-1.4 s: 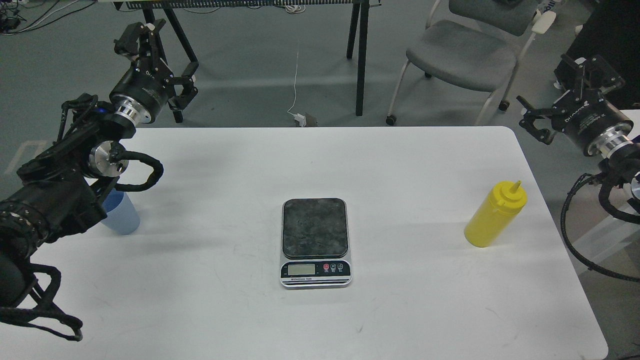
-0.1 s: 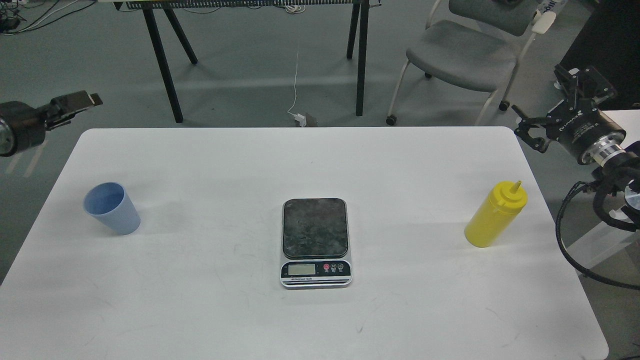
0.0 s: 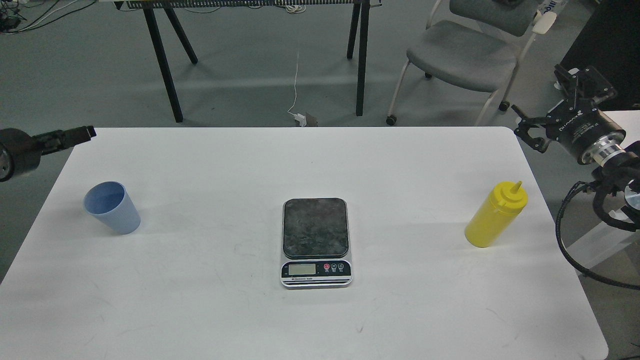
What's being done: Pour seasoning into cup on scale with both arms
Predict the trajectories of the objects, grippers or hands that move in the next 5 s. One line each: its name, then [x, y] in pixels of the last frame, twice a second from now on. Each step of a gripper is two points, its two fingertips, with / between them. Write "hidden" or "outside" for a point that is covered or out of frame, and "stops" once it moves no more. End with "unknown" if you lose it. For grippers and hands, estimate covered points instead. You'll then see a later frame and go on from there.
blue plastic cup: [113, 209] [113, 209] [112, 210] [111, 210] [130, 183] [186, 169] [264, 190] [300, 197] [319, 195] [323, 195] [326, 202]
robot's left gripper: [95, 131]/[59, 139] [89, 185]/[51, 189] [96, 197]/[58, 201] [92, 207]/[89, 207] [88, 189]/[88, 189] [173, 152]/[172, 152] [265, 173]/[265, 173] [296, 180]/[296, 180] [318, 180]/[317, 180] [320, 183]/[319, 182] [320, 189]/[317, 186]
robot's right gripper: [560, 67]/[519, 103] [560, 67]/[518, 103] [559, 68]/[518, 104] [558, 72]/[518, 108] [557, 75]/[516, 110] [561, 75]/[520, 110] [566, 78]/[525, 113] stops

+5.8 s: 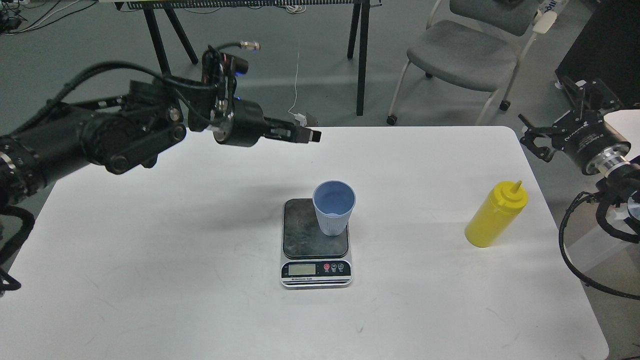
yellow squeeze bottle: [496, 214] [496, 214] [496, 214] [495, 215] [494, 217] [494, 217] [501, 214] [508, 202] [468, 136] [426, 87] [376, 89]
robot's left gripper: [322, 143]/[305, 137] outside/[214, 9] [194, 12]/[208, 50] [200, 29]/[211, 66] [199, 31]/[209, 67] [201, 31]/[211, 67] [201, 36]/[210, 71] [199, 36]/[208, 71] [198, 33]/[208, 69] [201, 35]/[210, 71] [206, 41]/[216, 77]
robot's right gripper: [567, 78]/[525, 113] outside/[623, 168] [568, 229]/[527, 248] [553, 191]/[510, 210] [531, 184]/[488, 204] [540, 188]/[496, 207] [510, 188]/[480, 201] [523, 175]/[505, 182] [482, 78]/[469, 95] [396, 96]/[403, 106] [341, 124]/[353, 126]

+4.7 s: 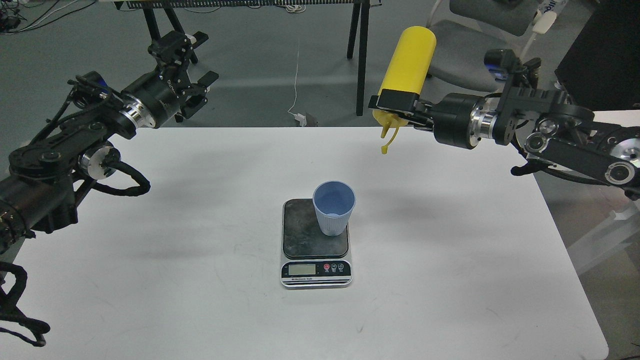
yellow squeeze bottle: [405, 77] [348, 100] [335, 105] [329, 110] [395, 95] [460, 80] [507, 124] [505, 165] [499, 195] [500, 207] [502, 209]
robot's right gripper: [372, 102]/[381, 108] [326, 139]/[339, 137] [320, 144]/[332, 138] [315, 149]/[328, 142] [319, 140]/[332, 135] [400, 46]/[396, 69] [530, 95]/[508, 107] [523, 135]/[500, 141] [518, 176]/[497, 180] [520, 183]/[493, 187] [533, 189]/[486, 197]

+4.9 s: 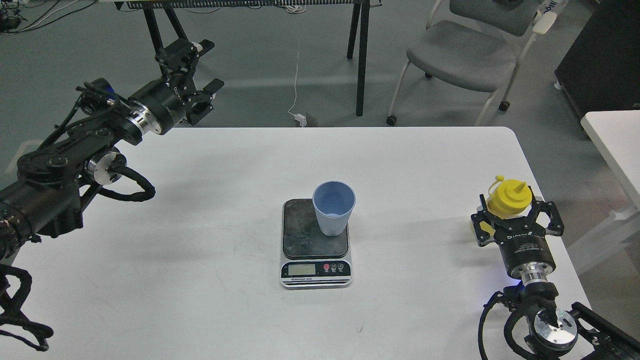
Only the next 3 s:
robot's left gripper: [213, 46]/[222, 81] [213, 47]/[221, 82] [213, 46]/[222, 81] [208, 49]/[218, 84] [200, 42]/[212, 78] [183, 40]/[196, 76] [165, 23]/[182, 60]
robot's right gripper: [532, 189]/[485, 197] [536, 189]/[488, 196] [547, 222]/[500, 232] outside/[606, 224] outside/[615, 72] [471, 21]/[438, 64] [474, 34]/[440, 74]

